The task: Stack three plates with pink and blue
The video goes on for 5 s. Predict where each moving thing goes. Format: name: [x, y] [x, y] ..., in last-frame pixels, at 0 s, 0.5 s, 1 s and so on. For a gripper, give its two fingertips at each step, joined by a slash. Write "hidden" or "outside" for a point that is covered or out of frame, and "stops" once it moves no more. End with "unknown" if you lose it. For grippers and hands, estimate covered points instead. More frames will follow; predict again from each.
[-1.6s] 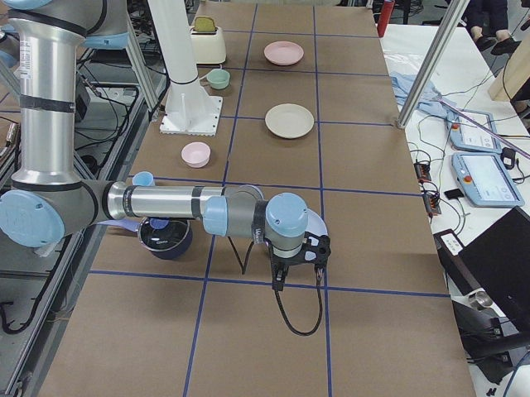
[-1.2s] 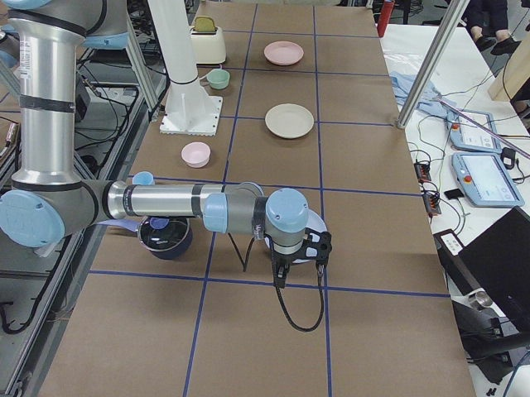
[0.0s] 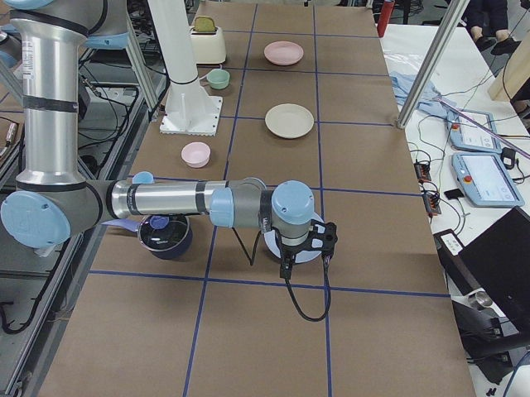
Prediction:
pink plate: [283, 53] [283, 53] [283, 53] [283, 53] [284, 51] [285, 48] [290, 47] [295, 46] [301, 46] [299, 59] [296, 73]
blue plate: [296, 235] [296, 235] [296, 235] [296, 235] [296, 235] [296, 235] [296, 235] [296, 235] [296, 235] [293, 226] [289, 216]
robot's left gripper: [309, 3]/[306, 8] [296, 21]/[295, 24] [287, 38]/[288, 42] [286, 46]/[286, 50] [285, 47]/[286, 48] [285, 42]/[285, 42] [292, 36]/[292, 36] [297, 34]/[297, 34] [298, 37]/[298, 37] [300, 44]/[300, 44] [297, 54]/[297, 55]
robot's right gripper: [293, 242]/[287, 271] [293, 241]/[288, 271] [295, 238]/[291, 268] [298, 235]/[295, 264] [298, 233]/[296, 263] [297, 223]/[296, 251] [294, 228]/[296, 253] [292, 247]/[296, 272] [290, 249]/[293, 271] [289, 257]/[290, 265] [287, 251]/[287, 253]

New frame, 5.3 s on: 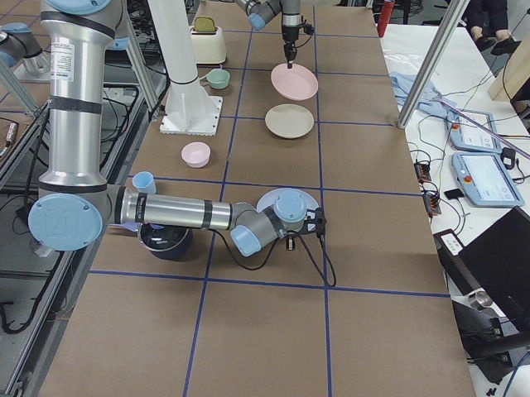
pink plate: [294, 82] [293, 92] [292, 102] [293, 110] [292, 113] [290, 116] [289, 119] [289, 119] [289, 119] [289, 119] hidden
blue plate: [287, 210] [295, 189] [302, 167] [306, 157] [308, 145] [311, 133] [310, 120] [301, 115] [295, 115] [290, 116] [290, 117]
robot's left gripper: [290, 69]/[290, 70] [287, 85]/[287, 85] [288, 92]/[288, 92] [289, 98]/[289, 98] [289, 101]/[290, 101] [286, 93]/[289, 96] [295, 76]/[296, 80] [299, 62]/[299, 66] [300, 60]/[299, 65] stops
robot's right gripper: [290, 235]/[290, 237] [297, 204]/[297, 205] [301, 191]/[301, 192] [303, 187]/[303, 188] [305, 177]/[305, 178] [310, 161]/[310, 162] [304, 139]/[304, 140] [294, 124]/[294, 125] [290, 126]/[290, 127] [291, 124]/[289, 130] [302, 120]/[297, 137]

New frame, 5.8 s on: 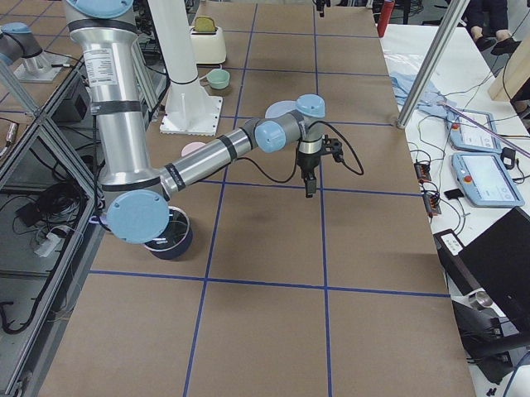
robot's left gripper: [328, 10]/[322, 20] outside outside outside outside outside stops
robot's right gripper: [305, 177]/[309, 195] [297, 228]/[303, 253] [294, 238]/[298, 265] [300, 228]/[301, 255] [299, 225]/[299, 252] [298, 225]/[299, 252] [299, 226]/[300, 254] [295, 232]/[294, 260] [282, 246]/[278, 274] stops

